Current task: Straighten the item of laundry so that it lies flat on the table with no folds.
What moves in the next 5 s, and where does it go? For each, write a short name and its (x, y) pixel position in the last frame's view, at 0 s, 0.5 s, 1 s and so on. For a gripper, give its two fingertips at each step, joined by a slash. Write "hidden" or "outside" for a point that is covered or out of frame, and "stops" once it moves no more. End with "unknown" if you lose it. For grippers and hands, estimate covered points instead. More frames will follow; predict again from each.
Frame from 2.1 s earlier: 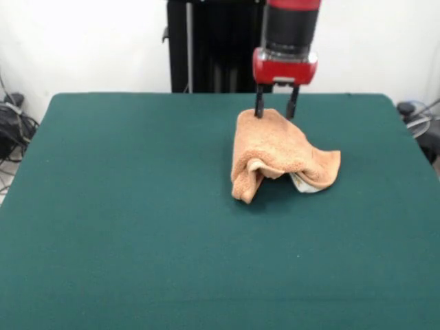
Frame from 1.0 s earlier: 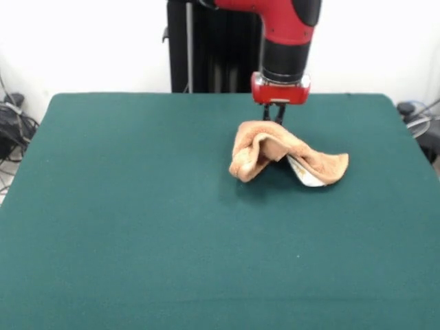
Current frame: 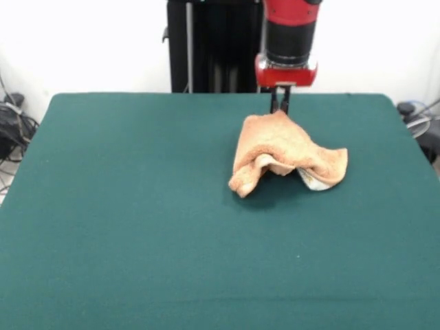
orange towel: (281, 153) (301, 131) (298, 128) (306, 119) (319, 103) (327, 108) (335, 116) (334, 123) (341, 131) (370, 129) (379, 129)
gripper: (278, 119)/(278, 119) (305, 82)/(305, 82) (296, 81)/(296, 81) (316, 67)/(316, 67) (334, 47)/(334, 47) (344, 60)/(344, 60) (357, 56)/(357, 56) (366, 36)/(366, 36) (372, 24)/(372, 24) (421, 4)/(421, 4) outside

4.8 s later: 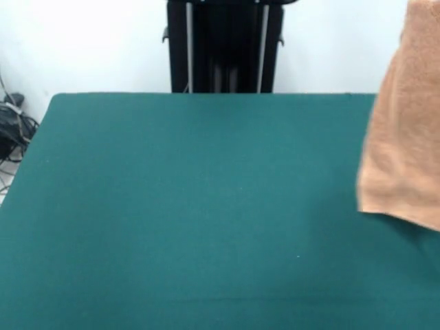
orange towel: (426, 127) (308, 132) (299, 136) (311, 143) (313, 145) (316, 154) (315, 159) (315, 162) (316, 166) (316, 172) (319, 173)
gripper: outside (339, 11)/(339, 11) (304, 29)/(304, 29) (322, 38)/(322, 38) (320, 39)/(320, 39) (320, 49)/(320, 49) (313, 55)/(313, 55) (318, 52)/(318, 52) (325, 57)/(325, 57) (330, 61)/(330, 61) (341, 64)/(341, 64)

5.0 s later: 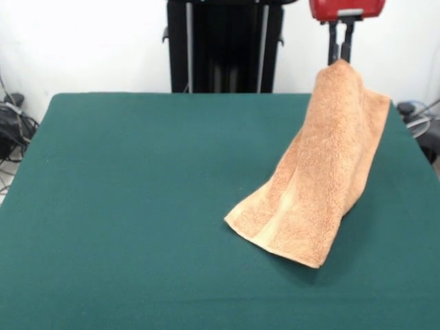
orange towel: (319, 173) (318, 172) (318, 172) (318, 173) (319, 176) (319, 180) (319, 181) (320, 183) (318, 190) stops
gripper: (341, 64)/(341, 64) (338, 63)/(338, 63) (338, 62)/(338, 62) (338, 63)/(338, 63) (340, 66)/(340, 66) (338, 71)/(338, 71) (335, 72)/(335, 72) (342, 71)/(318, 73) (342, 72)/(315, 74) (340, 69)/(311, 72) (366, 84)/(333, 87)

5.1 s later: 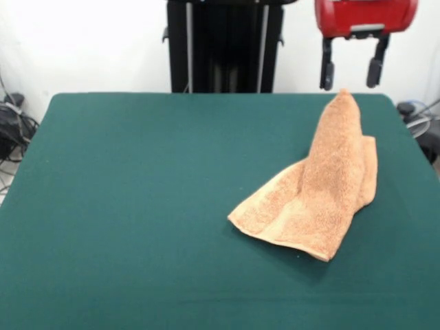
gripper: (368, 85)/(335, 88) (389, 102)/(350, 105) (369, 137)/(330, 141) (316, 181)/(282, 184) (295, 208)/(264, 211) (299, 200)/(269, 204) (299, 201)/(272, 206) (290, 223)/(267, 229) (291, 228)/(268, 235) (284, 235)/(284, 235) (284, 235)/(284, 235)

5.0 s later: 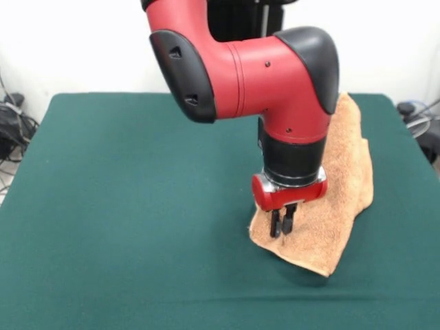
orange towel: (320, 195) (319, 195) (304, 197) (295, 201) (286, 202) (262, 205) (218, 203) (192, 185) (197, 177) (205, 173) (213, 168)
gripper: (284, 235)/(284, 235) (281, 235)/(281, 235) (263, 236)/(263, 236) (254, 244)/(254, 244) (247, 245)/(247, 245) (203, 222)/(203, 222) (133, 195)/(133, 195) (119, 153)/(119, 153) (143, 127)/(143, 127) (184, 106)/(184, 106) (202, 88)/(202, 88)

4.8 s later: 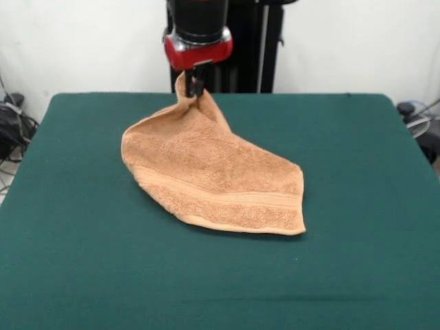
orange towel: (210, 171) (216, 164) (223, 156) (230, 157) (237, 159) (245, 167) (257, 181) (277, 180) (294, 171) (275, 227) (262, 255)
gripper: (197, 96)/(197, 96) (208, 79)/(208, 79) (221, 69)/(221, 69) (236, 73)/(236, 73) (260, 74)/(260, 74) (276, 88)/(276, 88) (300, 116)/(300, 116) (330, 108)/(330, 108) (336, 66)/(336, 66) (311, 27)/(311, 27) (273, 15)/(273, 15)

